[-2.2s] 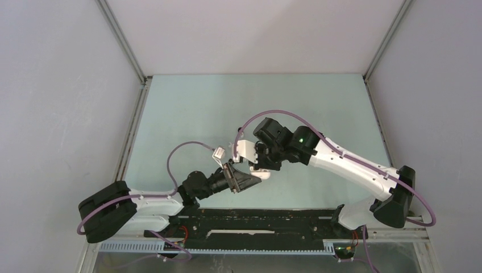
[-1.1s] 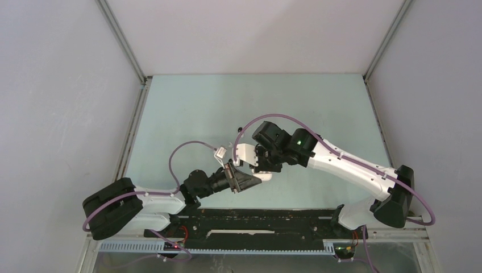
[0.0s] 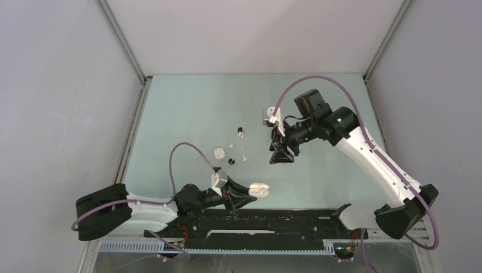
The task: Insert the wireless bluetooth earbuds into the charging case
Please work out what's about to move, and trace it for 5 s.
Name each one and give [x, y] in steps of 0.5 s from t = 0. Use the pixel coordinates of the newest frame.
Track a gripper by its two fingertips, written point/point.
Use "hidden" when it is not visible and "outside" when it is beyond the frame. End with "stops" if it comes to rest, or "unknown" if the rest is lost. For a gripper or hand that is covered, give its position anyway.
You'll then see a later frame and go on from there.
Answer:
white charging case: [259, 190] [234, 167] [227, 162] [225, 160] [225, 160] [226, 160] [229, 162] stops
white earbud: [242, 135] [242, 135] [242, 135] [242, 135] [242, 135] [244, 136] [266, 144] [301, 154] [302, 167] stops
robot's left gripper: [256, 193]/[257, 196] [234, 172]/[235, 175] [226, 167]/[229, 169] [224, 165]/[227, 167] [224, 165]/[227, 167] [224, 166]/[227, 167] [227, 167]/[230, 169] stops
robot's right gripper: [270, 161]/[270, 150] [266, 138]/[267, 135] [248, 133]/[248, 132] [242, 131]/[244, 129] [242, 133]/[244, 131] [244, 137]/[244, 137] [270, 145]/[270, 145] [315, 157]/[315, 157] [293, 165]/[297, 165] [298, 146]/[299, 144] [298, 158]/[296, 155]

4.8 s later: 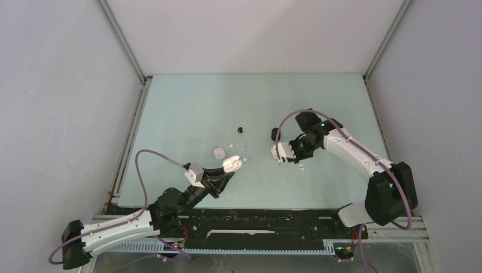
robot's right gripper: [295, 157]/[294, 155] [303, 162]/[299, 156] [306, 169]/[300, 162] [296, 169]/[294, 163] [290, 165]/[291, 160] [298, 159]/[297, 156] [299, 164]/[297, 161] stops

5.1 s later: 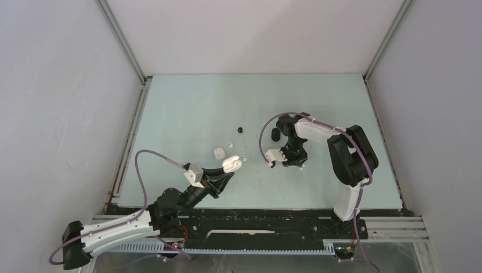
white charging case: [232, 164] [232, 164] [233, 164] [236, 167] [236, 166] [236, 166] [236, 166] [238, 169] [243, 174] [250, 177] [261, 174]
robot's left gripper: [231, 169]/[233, 171] [231, 169]/[233, 172] [231, 169]/[234, 172] [234, 172]/[237, 174] [234, 171]/[236, 173] [234, 171]/[236, 173] [234, 171]/[236, 173] [234, 171]/[236, 173] [237, 175]/[239, 177] [249, 180]/[251, 182] [260, 177]/[261, 179]
robot's right gripper: [299, 166]/[298, 163] [301, 167]/[300, 166] [304, 168]/[304, 168] [304, 163]/[304, 162] [308, 166]/[308, 163] [305, 166]/[305, 164] [305, 170]/[305, 169] [304, 171]/[304, 171] [297, 167]/[297, 167] [272, 162]/[272, 162] [265, 163]/[265, 163]

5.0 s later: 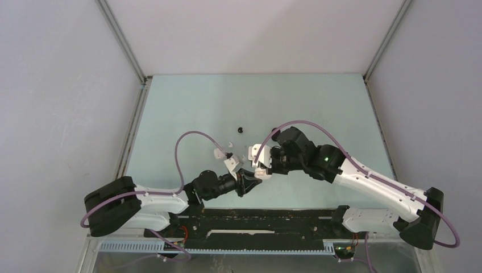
white charging case: [262, 173] [264, 176] [264, 176] [262, 177] [260, 174] [260, 174] [264, 177] [264, 175] [247, 172] [222, 176] [220, 175]
robot's left gripper: [260, 177]/[262, 179] [263, 178]/[264, 181] [262, 178]/[264, 181] [259, 179]/[261, 181] [259, 176]/[260, 178] [258, 175]/[259, 178] [261, 181]/[263, 184] [265, 180]/[266, 182] [246, 169]/[249, 170] [219, 182]/[222, 182] [213, 185]/[220, 183]
robot's right gripper: [265, 164]/[265, 164] [265, 168]/[265, 168] [262, 171]/[262, 171] [260, 171]/[260, 171] [258, 171]/[258, 171] [262, 177]/[262, 169] [272, 182]/[272, 161] [274, 194]/[271, 171] [288, 174]/[297, 155] [289, 169]/[300, 151] [289, 168]/[300, 151]

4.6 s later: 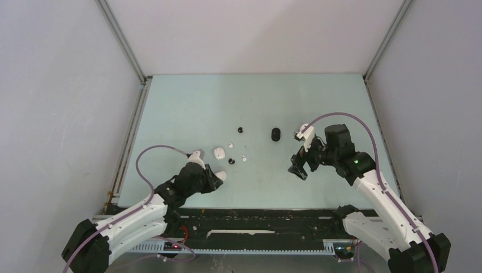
black charging case: [276, 134] [276, 135] [276, 135] [276, 135] [277, 135] [281, 145] [285, 164] [285, 171] [284, 171] [282, 172] [279, 185]
robot's left gripper: [218, 182]/[221, 182] [210, 185]/[219, 183] [207, 181]/[218, 179] [218, 174]/[229, 176] [223, 173]/[234, 175] [226, 168]/[243, 171] [259, 167]/[267, 170] [276, 171]/[281, 172] [283, 172]/[286, 172] [285, 173]/[287, 173] [276, 196]/[276, 199]
robot's right gripper: [289, 169]/[300, 151] [291, 162]/[305, 146] [277, 136]/[291, 127] [267, 133]/[281, 127] [275, 136]/[281, 134] [279, 148]/[284, 143] [289, 173]/[291, 164] [288, 173]/[289, 164] [287, 174]/[289, 165] stops

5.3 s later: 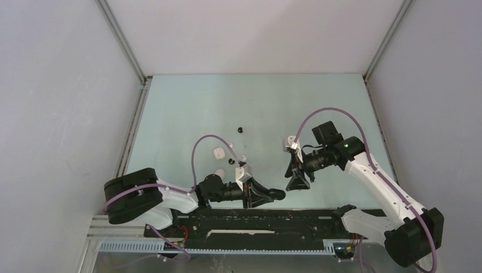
robot's right gripper: [286, 189]/[285, 177] [283, 195]/[281, 184] [282, 193]/[281, 188] [284, 194]/[284, 191] [285, 195]/[285, 191] [284, 180]/[284, 175] [286, 188]/[284, 176] [285, 195]/[284, 189] stops

